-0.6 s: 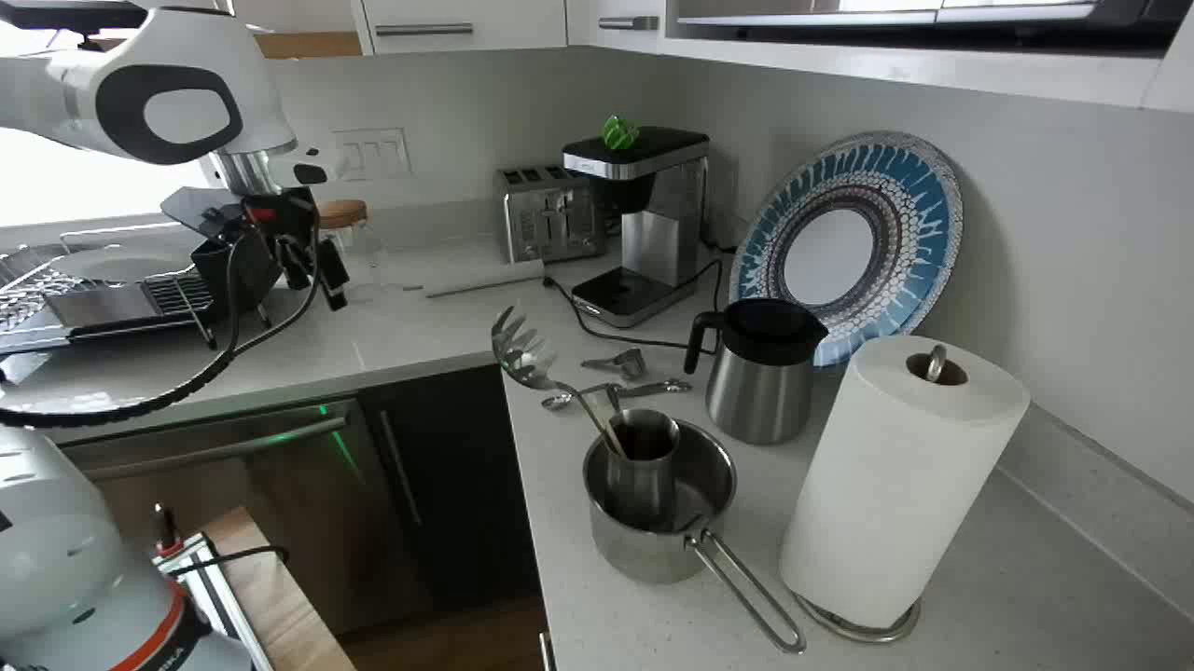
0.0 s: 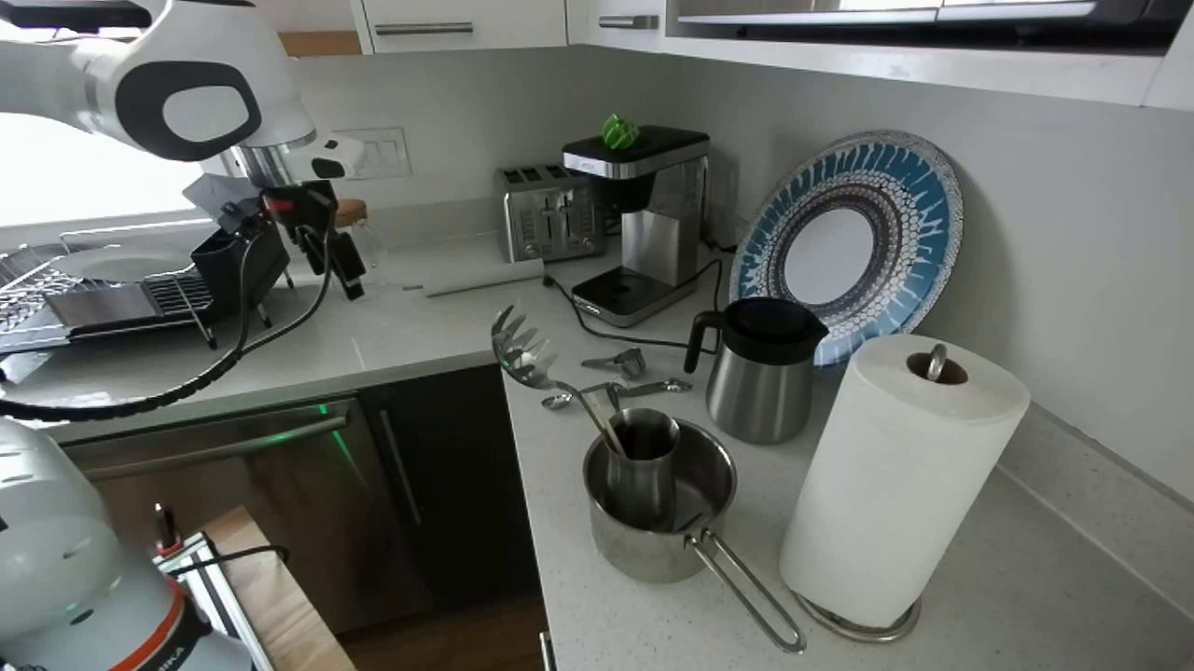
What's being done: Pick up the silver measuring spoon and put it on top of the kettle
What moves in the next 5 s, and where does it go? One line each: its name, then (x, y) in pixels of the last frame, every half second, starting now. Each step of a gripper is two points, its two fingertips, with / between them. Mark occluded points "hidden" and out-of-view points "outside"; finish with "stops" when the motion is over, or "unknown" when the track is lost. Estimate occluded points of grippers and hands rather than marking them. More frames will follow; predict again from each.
gripper: (358, 298)/(326, 276) (405, 274)/(379, 249) (461, 308)/(447, 278) (467, 326)/(464, 292) (516, 320)/(530, 289) (583, 348)/(608, 318) (607, 359)/(639, 331) (595, 359)/(629, 334) (597, 353)/(631, 329) (622, 360)/(647, 332) (622, 371)/(646, 344)

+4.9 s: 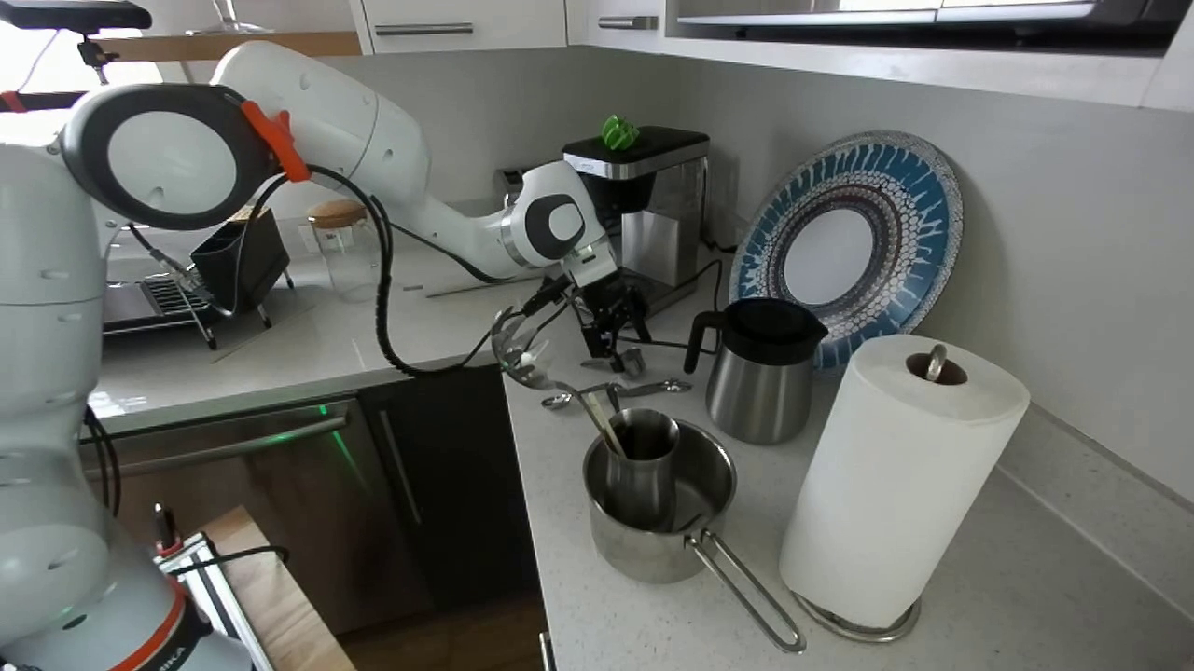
silver measuring spoon: (621, 362) (628, 347) (635, 332) (643, 318) (665, 309) (686, 299) (710, 291) (742, 285) (762, 284) (764, 291) (765, 297)
gripper: (622, 370)/(646, 343) (628, 373)/(645, 354) (636, 361)/(651, 343) (648, 338)/(669, 317) (651, 321)/(675, 298) (682, 309)/(714, 288) (704, 310)/(740, 290) (748, 303)/(783, 280) (762, 313)/(796, 290) (766, 324)/(802, 300) (756, 326)/(812, 289)

